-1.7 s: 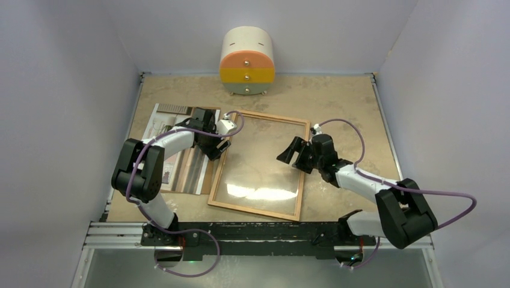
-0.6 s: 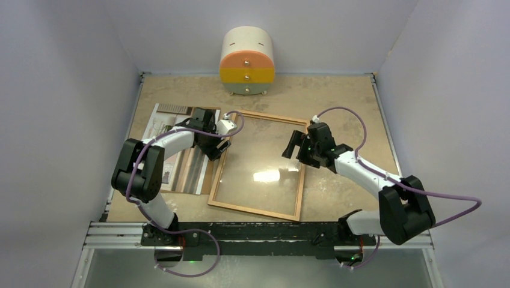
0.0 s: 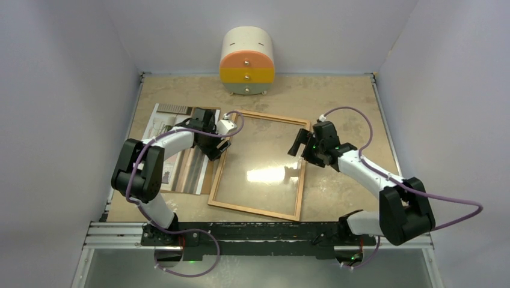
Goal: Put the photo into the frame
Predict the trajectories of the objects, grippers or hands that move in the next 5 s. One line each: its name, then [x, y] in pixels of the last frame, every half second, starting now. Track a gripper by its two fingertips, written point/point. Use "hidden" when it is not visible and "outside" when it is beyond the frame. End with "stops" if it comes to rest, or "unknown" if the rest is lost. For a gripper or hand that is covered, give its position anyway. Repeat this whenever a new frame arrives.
wooden picture frame: [263, 163] [268, 163] [273, 161] stops
clear glass pane: [263, 163] [268, 163] [273, 161] stops
robot's left gripper: [210, 145]/[219, 157] [216, 144]/[226, 157] [221, 138]/[231, 150] [169, 100]/[187, 111] [121, 114]/[137, 119] [123, 123]/[138, 128] [130, 121]/[145, 126] [134, 121]/[148, 126] stops
robot's right gripper: [290, 152]/[309, 160] [294, 151]/[311, 162] [300, 145]/[317, 157] [255, 118]/[274, 124] [211, 131]/[229, 133] [214, 131]/[232, 133] [209, 123]/[226, 127] [211, 116]/[224, 125] [211, 117]/[222, 125] [208, 120]/[222, 125] [203, 122]/[219, 123]

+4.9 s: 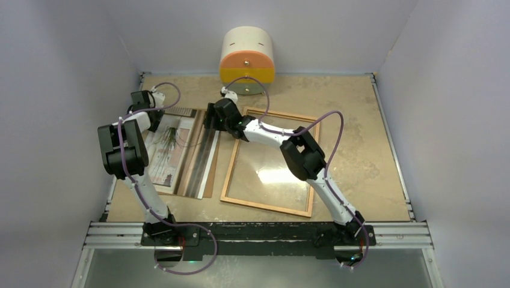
plant photo with white back: [179, 151] [179, 151] [179, 150] [181, 149] [233, 118] [295, 125] [338, 151] [309, 165] [294, 165] [283, 165] [278, 164]
robot's left gripper: [136, 122]/[150, 128] [137, 122]/[150, 128] [137, 122]/[150, 128] [138, 123]/[155, 130] [124, 116]/[146, 124] [152, 113]/[172, 124] [154, 120]/[174, 131] stops
robot's right gripper: [205, 123]/[220, 124] [204, 125]/[218, 126] [211, 123]/[212, 124] [207, 119]/[207, 119] [245, 81]/[245, 81] [350, 66]/[350, 66] [313, 108]/[313, 108] [281, 127]/[281, 127] [271, 122]/[271, 122] [269, 118]/[269, 118] [275, 115]/[275, 115]

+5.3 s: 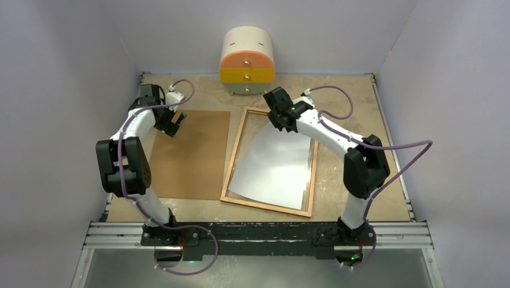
robot's left gripper: [155, 121]/[174, 133] [155, 121]/[174, 133] [155, 121]/[174, 133] [155, 122]/[174, 134] [155, 122]/[174, 134] [155, 122]/[174, 134] [155, 122]/[174, 134] [155, 122]/[174, 134] [154, 122]/[173, 134] [131, 120]/[153, 129] [119, 131]/[141, 139]
robot's right gripper: [275, 118]/[275, 118] [269, 115]/[269, 115] [267, 115]/[267, 115] [250, 121]/[250, 121] [262, 124]/[262, 124] [267, 122]/[267, 122] [260, 123]/[271, 125] [251, 122]/[272, 125] [252, 113]/[273, 119] [235, 114]/[256, 120] [208, 136]/[229, 139]

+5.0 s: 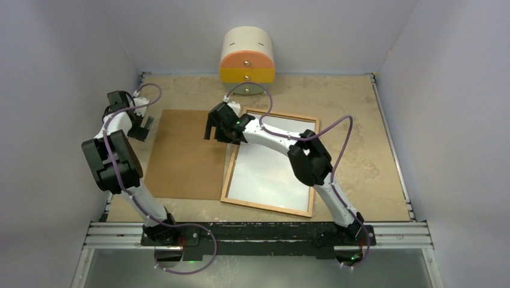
brown backing board: [189, 154] [189, 154] [189, 154] [189, 154] [188, 154] [186, 152] [183, 149] [185, 150] [191, 141] [192, 125] [194, 115]
robot's left gripper: [119, 131]/[141, 139] [120, 138]/[142, 147] [117, 138]/[139, 146] [132, 132]/[152, 142] [136, 132]/[155, 142] [137, 129]/[155, 140] [142, 129]/[160, 140] [150, 130]/[167, 141] [158, 104]/[177, 119] [170, 99]/[182, 128] [169, 123]/[175, 155]
robot's right gripper: [208, 136]/[229, 140] [213, 139]/[233, 143] [216, 142]/[237, 145] [213, 141]/[233, 146] [209, 137]/[226, 147] [210, 138]/[221, 151] [200, 127]/[204, 138] [205, 132]/[209, 137] [214, 138]/[215, 138] [224, 116]/[224, 116] [229, 111]/[229, 111]

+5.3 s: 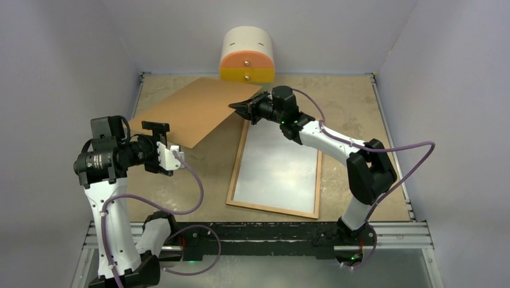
brown backing board: [195, 109] [194, 115] [192, 121] [190, 129] [185, 131] [185, 131] [192, 123] [211, 110] [238, 119] [236, 136] [232, 115]
robot's left gripper: [169, 127]/[172, 154] [168, 119]/[170, 131] [168, 121]/[168, 122] [172, 129]/[172, 131] [173, 133]/[173, 134] [173, 133]/[173, 135] [163, 93]/[174, 119] [134, 51]/[164, 76] [160, 84]/[178, 112] [182, 131]/[187, 161] [189, 134]/[191, 165]
robot's right gripper: [229, 106]/[230, 106] [223, 107]/[223, 107] [226, 108]/[233, 123] [243, 129]/[254, 106] [220, 162]/[223, 133] [214, 142]/[215, 134] [217, 133]/[217, 133] [225, 104]/[225, 104] [255, 103]/[255, 103] [262, 121]/[262, 121] [266, 101]/[266, 101]

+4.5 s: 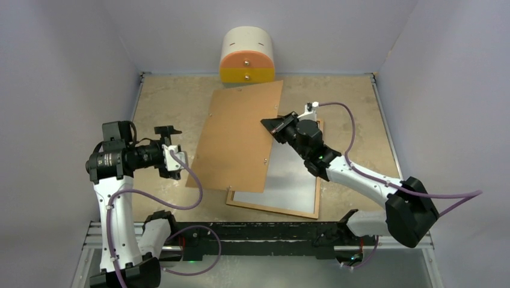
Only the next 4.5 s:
brown backing board: [236, 138] [232, 113] [217, 101] [215, 101] [225, 103] [237, 106] [276, 128] [282, 154] stops
robot's left gripper: [182, 132]/[187, 162] [189, 134]/[192, 165] [196, 132]/[197, 163] [195, 126]/[198, 156] [193, 125]/[196, 155] [192, 125]/[196, 154] [193, 122]/[196, 152] [194, 124]/[200, 149] [191, 121]/[201, 141] [191, 122]/[201, 142]
robot's right gripper: [263, 120]/[263, 120] [265, 101]/[265, 101] [248, 91]/[248, 91] [246, 91]/[246, 91] [255, 97]/[255, 97] [266, 100]/[266, 100] [310, 117]/[310, 117] [311, 136]/[311, 137] stops

